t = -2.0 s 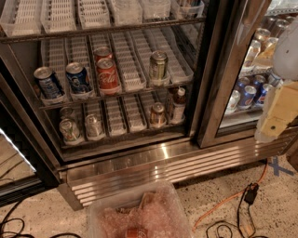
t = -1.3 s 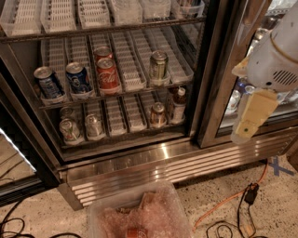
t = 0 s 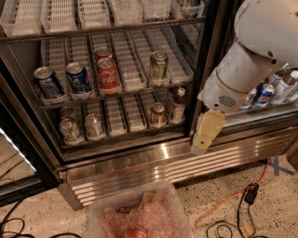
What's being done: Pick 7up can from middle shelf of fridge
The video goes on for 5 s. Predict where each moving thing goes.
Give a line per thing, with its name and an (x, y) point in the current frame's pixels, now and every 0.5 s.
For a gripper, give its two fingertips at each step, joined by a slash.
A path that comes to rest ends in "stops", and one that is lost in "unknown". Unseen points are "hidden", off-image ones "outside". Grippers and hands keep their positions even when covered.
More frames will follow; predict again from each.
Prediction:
robot gripper: (196, 152)/(199, 97) (180, 159)/(188, 111) (165, 165)/(183, 122) (164, 162)/(180, 120) (153, 156)/(170, 117) (139, 148)/(156, 113) (125, 143)/(144, 108) (122, 142)/(142, 107) (115, 139)/(136, 107) (111, 140)/(130, 109) (108, 141)/(125, 110)

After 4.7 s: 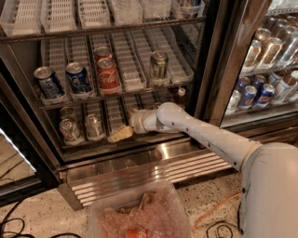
robot gripper: (110, 140)/(128, 109) (107, 141)/(123, 110) (103, 142)/(119, 111) (98, 143)/(113, 111) (94, 145)/(104, 112) (92, 146)/(103, 113) (91, 146)/(102, 113) (90, 146)/(101, 113) (87, 142)/(99, 113) (87, 135)/(97, 114) (86, 133)/(94, 115)

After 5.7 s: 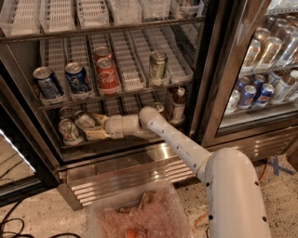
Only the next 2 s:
silver 7up can: (86, 122) (86, 122) (87, 124) (86, 133) (88, 147)
robot gripper: (84, 133)/(88, 115) (84, 134)/(89, 116) (86, 135)/(91, 117) (88, 143)/(89, 124) (94, 156)/(90, 137)

